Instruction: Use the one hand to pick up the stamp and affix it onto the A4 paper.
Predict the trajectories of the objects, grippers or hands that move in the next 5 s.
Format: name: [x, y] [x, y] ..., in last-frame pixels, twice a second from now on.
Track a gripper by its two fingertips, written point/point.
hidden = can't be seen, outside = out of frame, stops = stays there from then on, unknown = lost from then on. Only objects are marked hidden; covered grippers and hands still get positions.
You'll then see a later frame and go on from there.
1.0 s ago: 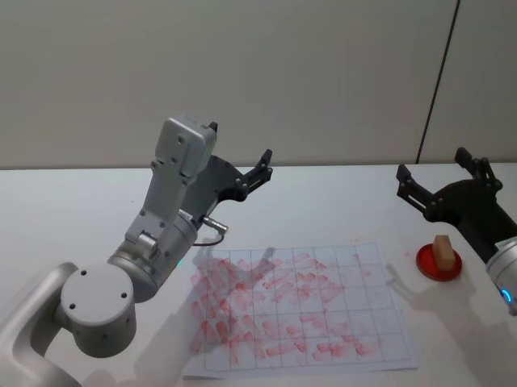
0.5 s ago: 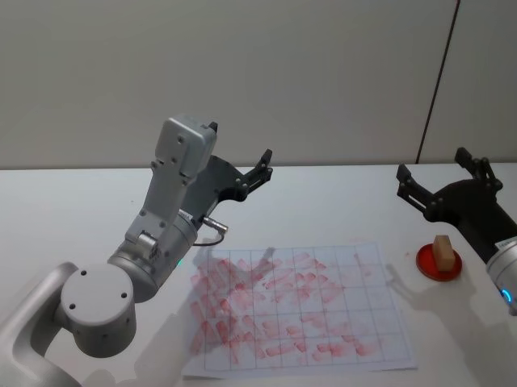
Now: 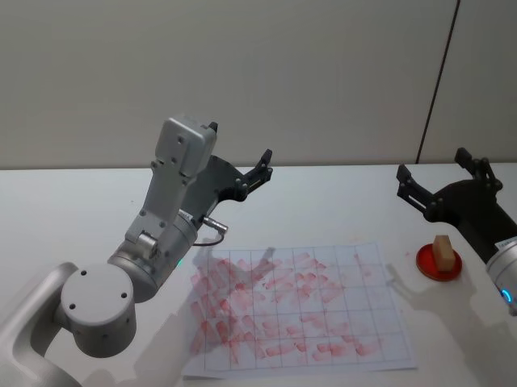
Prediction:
wooden stamp: [443, 253] [443, 253] [443, 253] [443, 253] [443, 253] [444, 253] [449, 253] [443, 231] [399, 219] [355, 237] [351, 247]
robot's right gripper: [401, 173]/[456, 157] [408, 184]/[464, 171] [421, 210]/[476, 201] [421, 233]/[473, 227] [415, 245]/[458, 240] [434, 250]/[455, 248] [444, 251]/[456, 250] [437, 228]/[449, 227] [392, 218]/[404, 216] [350, 238]/[361, 234] [337, 252]/[347, 247]

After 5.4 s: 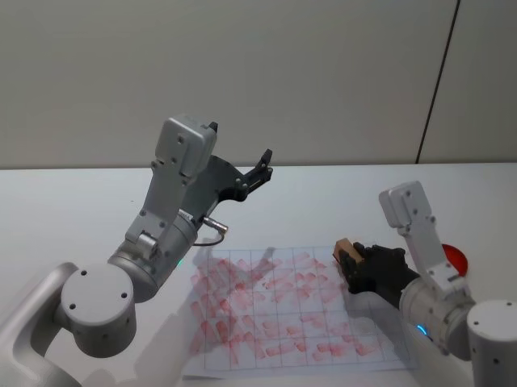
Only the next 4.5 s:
wooden stamp: [348, 256] [352, 263] [352, 265] [353, 240] [366, 199] [398, 191] [432, 217] [446, 240] [445, 251] [446, 253]
robot's right gripper: [343, 256]/[353, 251] [348, 265]/[358, 260] [348, 271]/[357, 265] [347, 254]/[358, 248] [358, 186]/[370, 182] [394, 184]/[406, 181] [431, 222]/[443, 219] [441, 240]/[453, 237] [432, 249]/[454, 243] [424, 235]/[470, 223]

